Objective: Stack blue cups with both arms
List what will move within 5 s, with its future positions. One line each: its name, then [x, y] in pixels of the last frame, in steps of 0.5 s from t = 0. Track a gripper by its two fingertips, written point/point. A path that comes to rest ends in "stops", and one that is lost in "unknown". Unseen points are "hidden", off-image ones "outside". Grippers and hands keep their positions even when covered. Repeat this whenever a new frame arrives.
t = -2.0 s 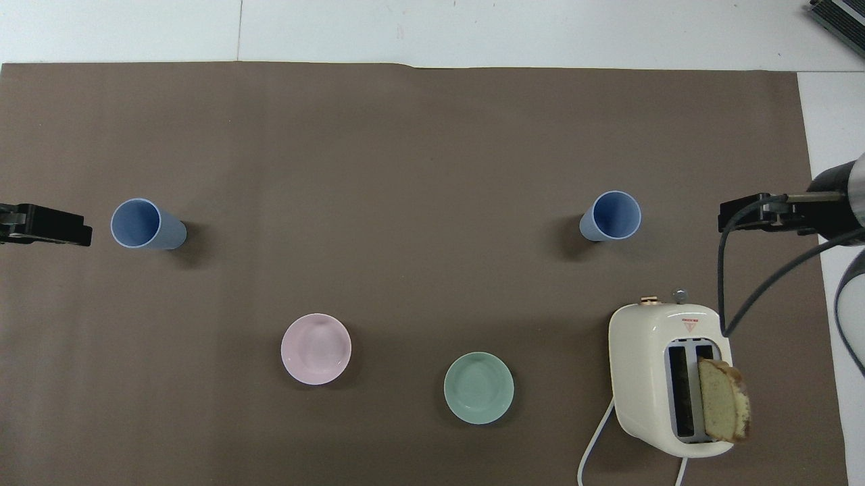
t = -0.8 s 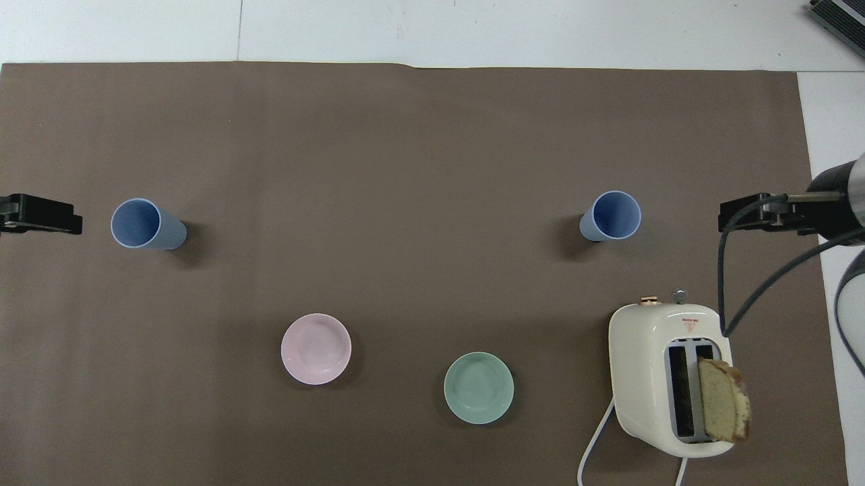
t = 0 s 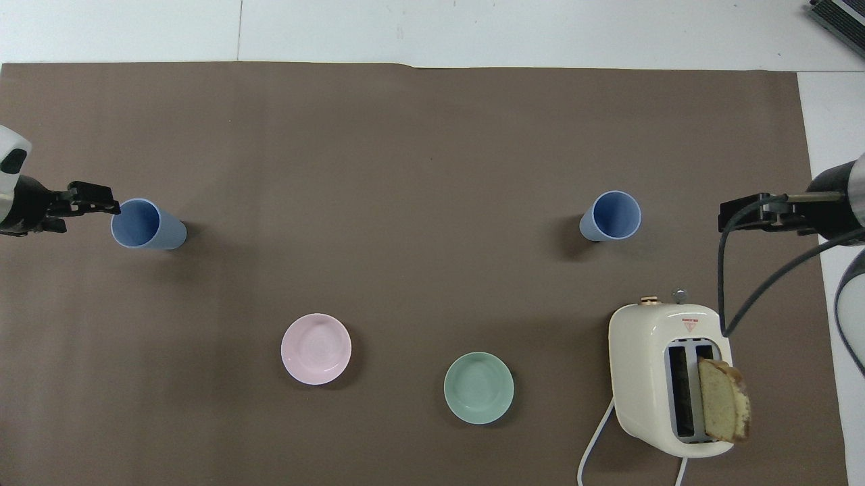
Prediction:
blue cup: [146, 225] [146, 225] [146, 225] [132, 196] [242, 167] [364, 192] [411, 220] stops
robot's left gripper: [112, 207]/[60, 225] [141, 229]/[93, 245] [132, 235]/[118, 240] [103, 189]/[100, 190] [226, 169]/[224, 170] [360, 202]/[358, 202] [395, 229]/[393, 229] [399, 230]/[390, 232] [393, 201]/[345, 219] [300, 186]/[245, 201] [202, 192]/[139, 197]
robot's right gripper: [799, 226]/[724, 223] [799, 226]/[724, 223] [799, 226]/[724, 223] [799, 226]/[724, 223] [799, 226]/[724, 223] [799, 226]/[724, 223] [799, 226]/[724, 223] [799, 226]/[724, 223] [778, 227]/[707, 224] [702, 214]/[647, 211] [675, 219]/[624, 217]

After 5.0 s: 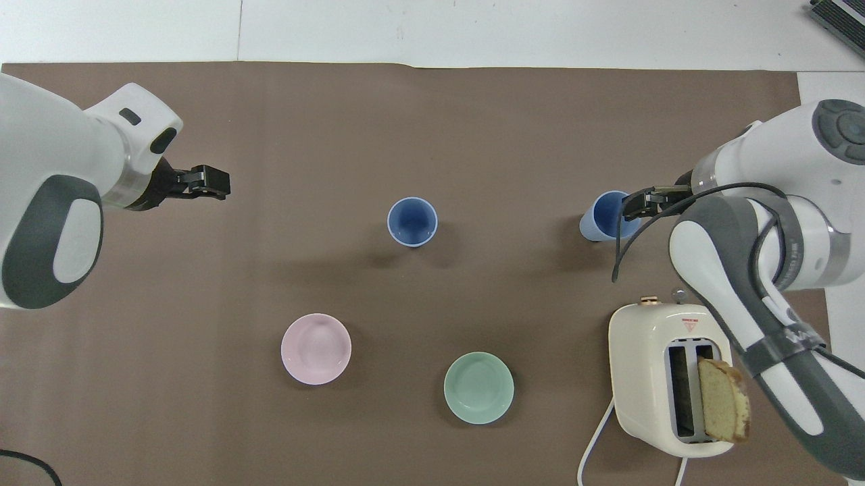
blue cup: [611, 216] [611, 216] [611, 216] [613, 208] [615, 189] [600, 185] [482, 202] [418, 212] [417, 213] [409, 214] [410, 216]
robot's left gripper: [203, 192]/[140, 197] [131, 209]/[62, 206] [89, 220]/[7, 215] [102, 229]/[21, 228] [104, 230]/[25, 231] stops
robot's right gripper: [676, 219]/[625, 217] [663, 217]/[614, 216] [641, 217]/[613, 216] [629, 214]/[627, 214] [631, 190]/[629, 190] [540, 201]/[537, 201] [468, 215]/[466, 215] [443, 219]/[441, 219] [444, 218]/[441, 218] [435, 220]/[433, 220] [442, 218]/[423, 217]

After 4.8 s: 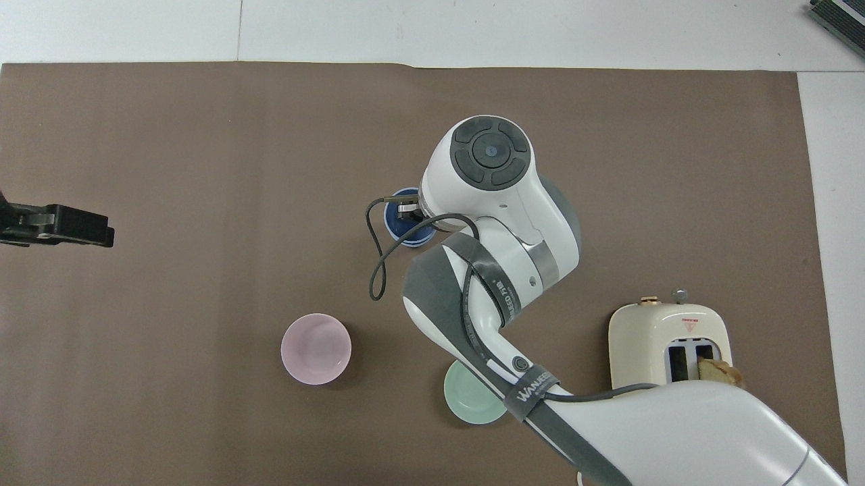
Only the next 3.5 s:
robot's right gripper: [435, 220]/[433, 220] [447, 217]/[417, 216] [519, 178]/[463, 173] [669, 143]/[604, 147] [765, 167]/[690, 176] [766, 203]/[690, 204] [794, 219]/[714, 218] [794, 219]/[713, 218]

